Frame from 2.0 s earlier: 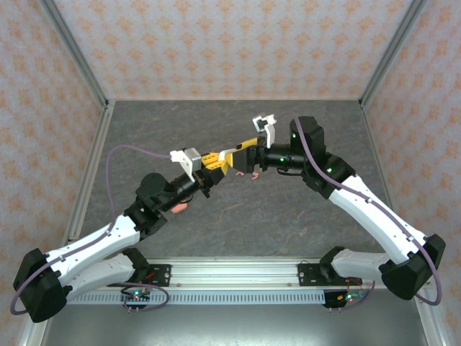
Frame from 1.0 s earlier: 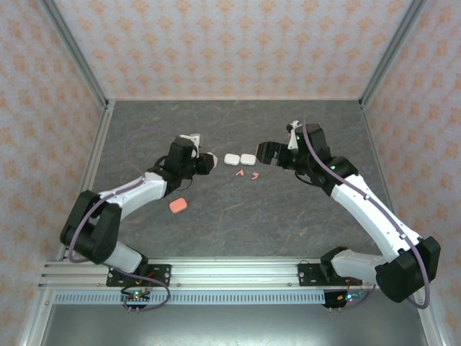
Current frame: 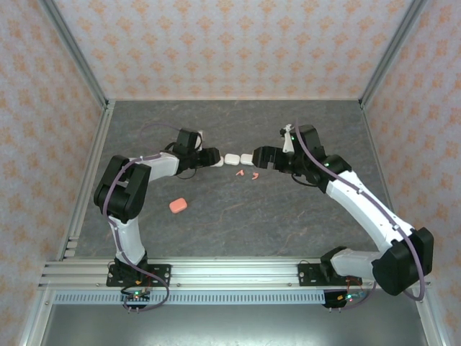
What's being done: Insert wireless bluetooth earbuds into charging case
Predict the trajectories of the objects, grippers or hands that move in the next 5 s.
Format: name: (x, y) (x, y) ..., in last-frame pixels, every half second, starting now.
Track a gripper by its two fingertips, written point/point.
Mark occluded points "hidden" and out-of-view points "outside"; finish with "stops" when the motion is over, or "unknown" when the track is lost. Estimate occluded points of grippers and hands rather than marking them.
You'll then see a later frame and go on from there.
pink earbud charging case: (178, 205) (178, 205) (178, 205) (178, 205) (177, 206) (196, 188) (214, 169) (222, 160) (224, 158) (226, 157) (228, 156)
robot's left gripper: (209, 158)/(220, 156) (178, 141)/(193, 137) (131, 169)/(152, 156) (121, 179)/(141, 163) (121, 181)/(141, 165) (130, 181)/(148, 167) (172, 165)/(184, 159) (213, 165)/(223, 165) (223, 162)/(229, 163) (225, 162)/(227, 163) (221, 155)/(224, 158)
robot's right gripper: (254, 160)/(277, 158) (235, 187)/(252, 168) (207, 211)/(206, 185) (185, 216)/(179, 196) (182, 213)/(178, 201) (191, 209)/(189, 199) (220, 173)/(221, 162) (226, 167)/(229, 156) (226, 168)/(228, 156) (226, 172)/(231, 151) (242, 168)/(257, 141)

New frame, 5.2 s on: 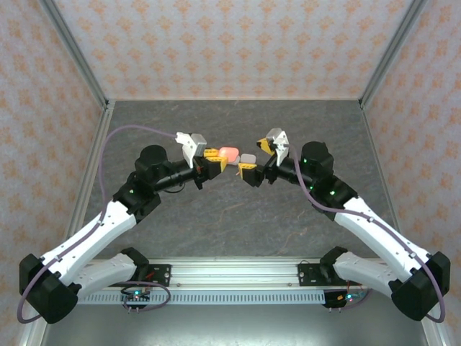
pink earbud charging case: (228, 155) (229, 155) (229, 154) (223, 158) (215, 165) (210, 169) (210, 169) (210, 169) (213, 169) (221, 169) (229, 169)
robot's left gripper: (224, 156)/(227, 159) (225, 157)/(228, 161) (223, 154)/(226, 158) (226, 160)/(228, 164) (215, 169)/(218, 172) (207, 175)/(210, 178) (206, 174)/(209, 177) (207, 174)/(210, 177) (208, 174)/(211, 178) (214, 174)/(217, 177) (231, 174)/(233, 177)
robot's right gripper: (240, 168)/(255, 144) (235, 161)/(249, 139) (233, 156)/(247, 135) (236, 152)/(251, 131) (245, 154)/(263, 143) (240, 170)/(252, 168) (238, 173)/(247, 172) (239, 173)/(244, 172) (239, 172)/(242, 171) (249, 155)/(252, 154) (246, 156)/(248, 154)

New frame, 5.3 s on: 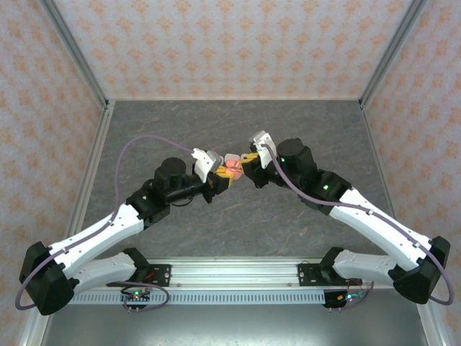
pink earbud charging case: (234, 169) (232, 167) (231, 165) (229, 163) (227, 161) (226, 163) (214, 169) stops
pink earbud: (240, 162) (235, 162) (231, 162) (227, 162) (224, 161) (223, 165) (211, 172) stops
robot's left gripper: (231, 173)/(234, 176) (231, 173)/(234, 176) (231, 173)/(233, 176) (227, 170)/(229, 173) (226, 168)/(229, 172) (223, 168)/(225, 172) (210, 175)/(213, 179) stops
robot's right gripper: (241, 163)/(243, 160) (235, 167)/(237, 165) (231, 169)/(233, 166) (224, 168)/(226, 162) (221, 169)/(225, 159) (243, 144)/(255, 132) (252, 160)/(265, 157) (252, 180)/(265, 177) (252, 180)/(262, 177) (256, 178)/(264, 176) (251, 173)/(260, 170)

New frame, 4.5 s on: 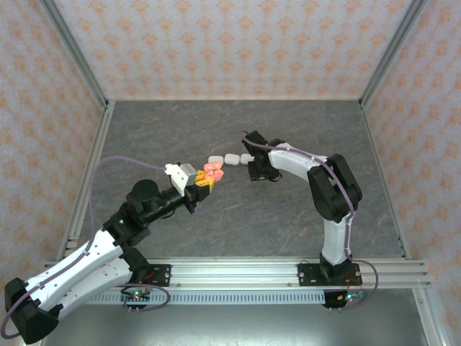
pink earbud charging case: (213, 171) (213, 171) (214, 171) (215, 170) (223, 164) (230, 157) (233, 154) stops
pink earbud: (210, 174) (210, 174) (211, 174) (212, 173) (219, 165) (226, 158) (229, 155) stops
pink earbud: hidden hidden hidden (255, 176) (248, 163) (241, 151) (238, 148) (236, 151) (235, 154) (234, 154) hidden
robot's left gripper: (210, 176)/(213, 180) (210, 177)/(213, 180) (210, 177)/(213, 180) (213, 177)/(216, 180) (219, 168)/(222, 171) (230, 158)/(232, 161) stops
robot's right gripper: (256, 178)/(264, 176) (251, 173)/(260, 170) (251, 176)/(257, 174) (253, 174)/(257, 173) (253, 146)/(258, 145) (245, 140)/(249, 138) (238, 143)/(242, 141) (237, 150)/(241, 148) (234, 154)/(242, 149) (239, 151)/(255, 139) (230, 159)/(237, 146)

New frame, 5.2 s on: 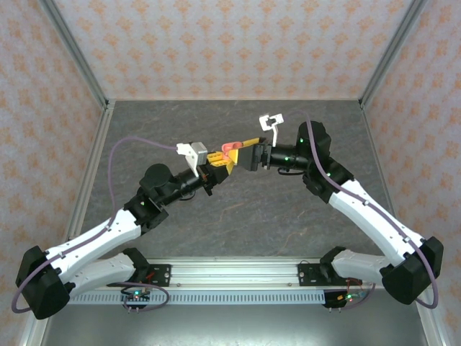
pink earbud charging case: (232, 152) (233, 156) (230, 164) (231, 178) (231, 189) stops
robot's left gripper: (230, 157)/(233, 160) (231, 159)/(233, 162) (227, 162)/(230, 164) (228, 186)/(232, 187) (231, 189)/(236, 190) (226, 191)/(237, 192) (203, 164)/(221, 165) (144, 160)/(168, 157) (130, 168)/(154, 163) (138, 164)/(160, 162) (141, 160)/(166, 158)
robot's right gripper: (230, 159)/(237, 146) (236, 162)/(244, 145) (258, 149)/(284, 142) (264, 153)/(291, 147) (264, 156)/(291, 149) (267, 157)/(294, 150) (288, 151)/(317, 147) (315, 163)/(342, 166) (311, 166)/(336, 168) (311, 161)/(336, 163) (311, 161)/(335, 163)

